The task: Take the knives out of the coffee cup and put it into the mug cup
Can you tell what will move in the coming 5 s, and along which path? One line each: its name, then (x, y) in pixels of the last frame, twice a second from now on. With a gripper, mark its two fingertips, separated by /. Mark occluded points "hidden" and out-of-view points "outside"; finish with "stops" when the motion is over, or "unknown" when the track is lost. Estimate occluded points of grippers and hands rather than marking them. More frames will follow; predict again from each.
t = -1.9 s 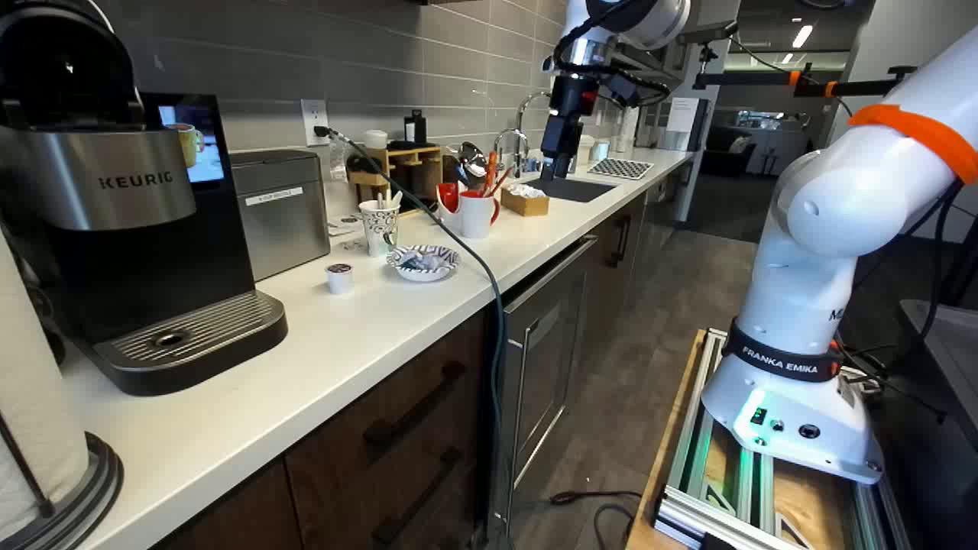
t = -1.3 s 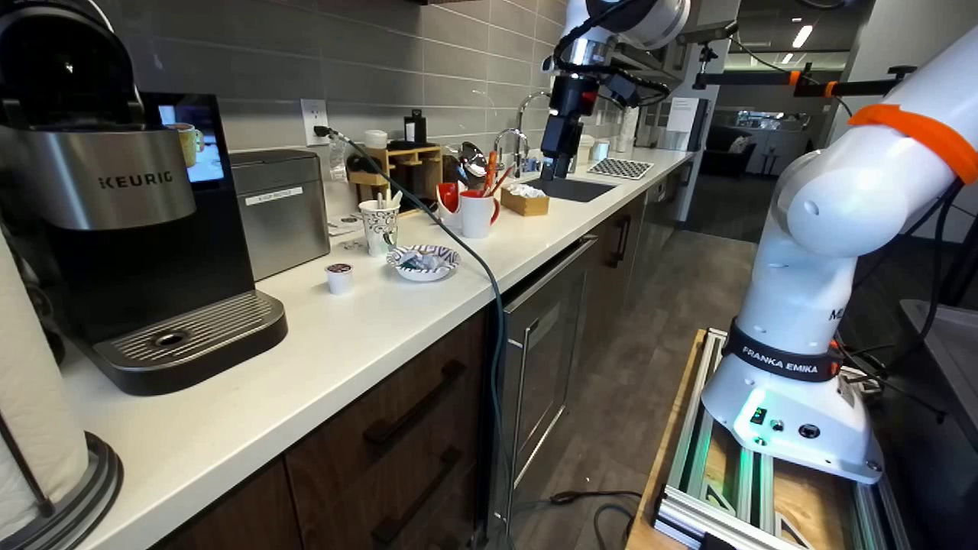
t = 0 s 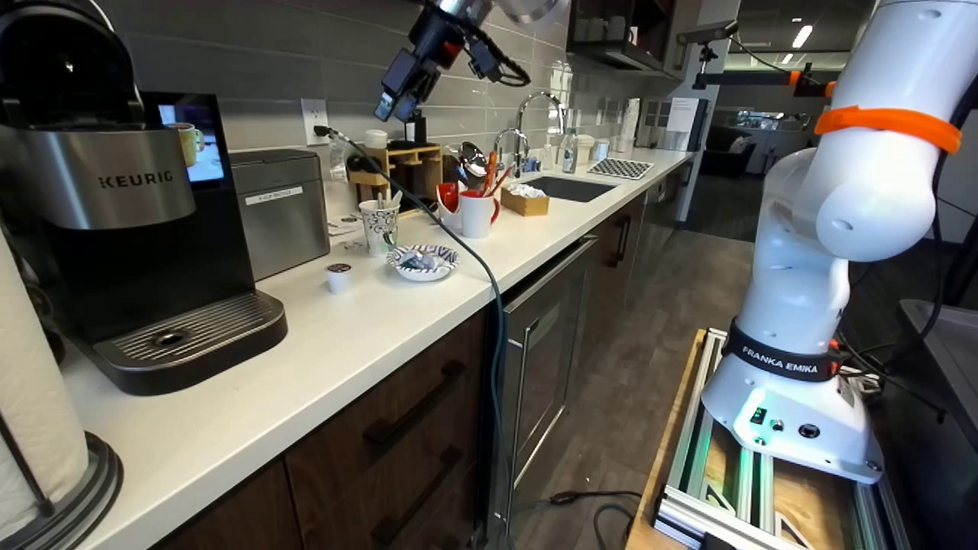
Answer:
white plastic knife: (382, 218) (382, 218) (382, 218) (382, 218) (382, 218) (382, 218) (382, 218) (382, 218) (382, 218) (383, 217) (388, 198)
gripper: (399, 120)/(381, 120) (397, 140)/(382, 146) (402, 177)/(394, 185) (422, 207)/(413, 213) (419, 205)/(406, 210) (416, 205)/(398, 210) (414, 199)/(392, 202) (404, 196)/(381, 200) (398, 202)/(383, 204) (391, 202)/(389, 202) (392, 186)/(391, 186)

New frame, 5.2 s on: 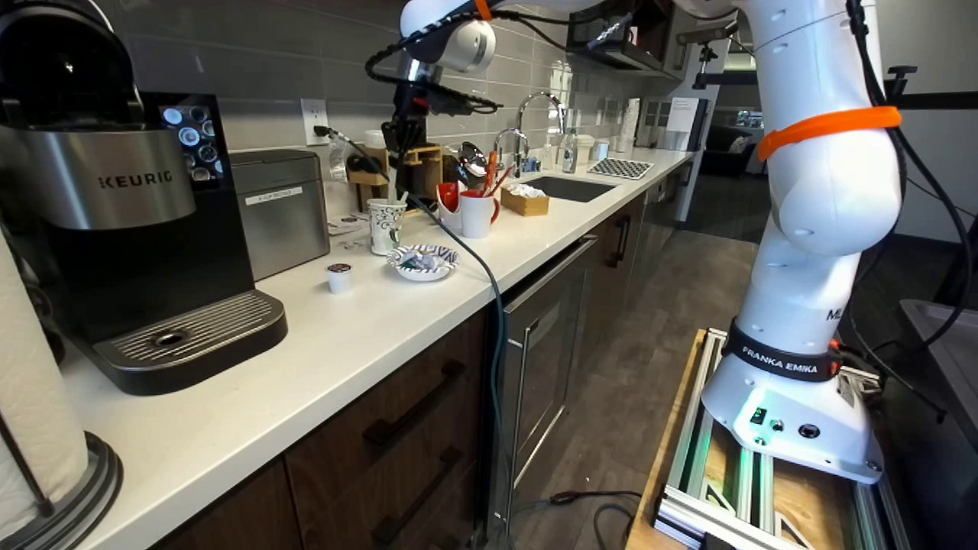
white plastic knife: (391, 186) (416, 153) (441, 141) (468, 163) (483, 168) (478, 166) (472, 182) (472, 202) stops
gripper: (396, 169)/(395, 169) (411, 121)/(411, 121) (466, 132)/(465, 132) (477, 162)/(477, 162) (491, 149)/(490, 149) (484, 138)/(483, 138) (484, 149)/(483, 149) (486, 152)/(473, 151) (454, 132)/(431, 127) (408, 151)/(385, 146) (423, 187)/(398, 187)

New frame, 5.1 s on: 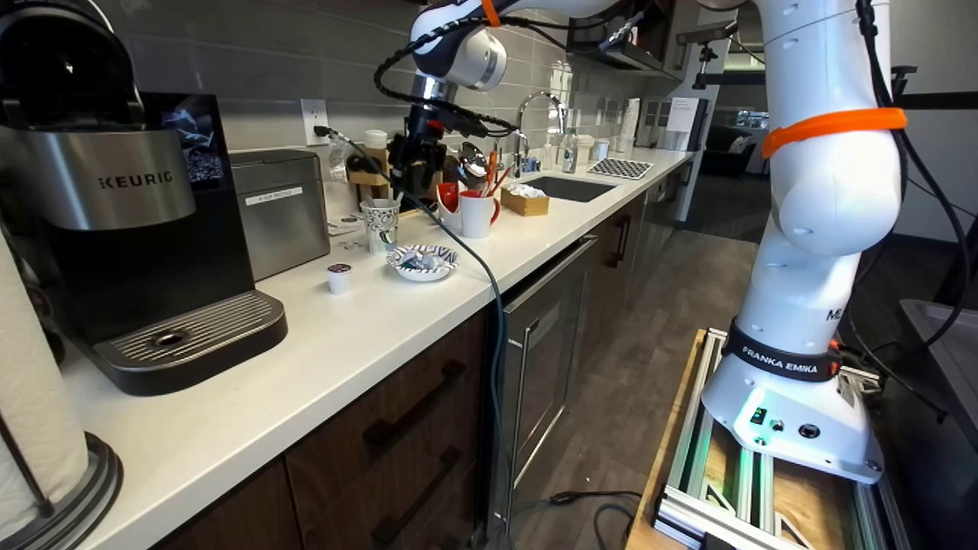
white plastic knife: (390, 218) (390, 218) (390, 218) (390, 218) (390, 218) (390, 218) (390, 218) (391, 217) (391, 211) (393, 182) (420, 177)
gripper: (424, 189)/(399, 189) (424, 191)/(398, 191) (417, 193)/(390, 192) (409, 195)/(382, 194) (400, 202)/(383, 201) (393, 199)/(391, 199) (406, 197)/(388, 196) (410, 200)/(393, 199) (402, 196)/(400, 196) (404, 156)/(403, 156) (437, 131)/(436, 131)

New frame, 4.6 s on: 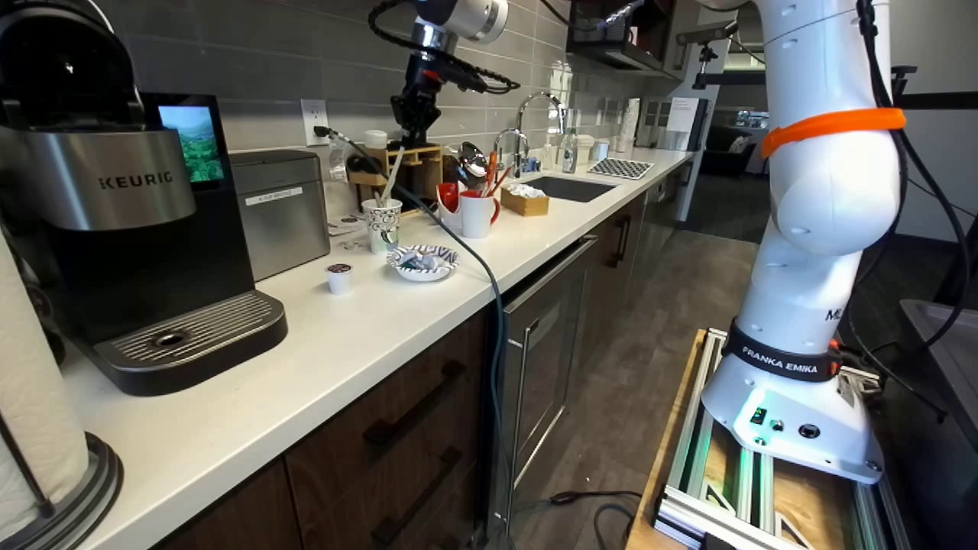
white plastic knife: (393, 176) (427, 177) (461, 178) (484, 172) (490, 166) (487, 173) (482, 187) (477, 200) stops
gripper: (408, 148)/(407, 147) (447, 132)/(446, 132) (489, 156)/(488, 156) (492, 148)/(491, 148) (508, 141)/(507, 140) (495, 142)/(494, 142) (500, 147)/(499, 147) (499, 153)/(490, 150) (480, 141)/(459, 132) (425, 142)/(399, 135) (397, 182)/(372, 178)

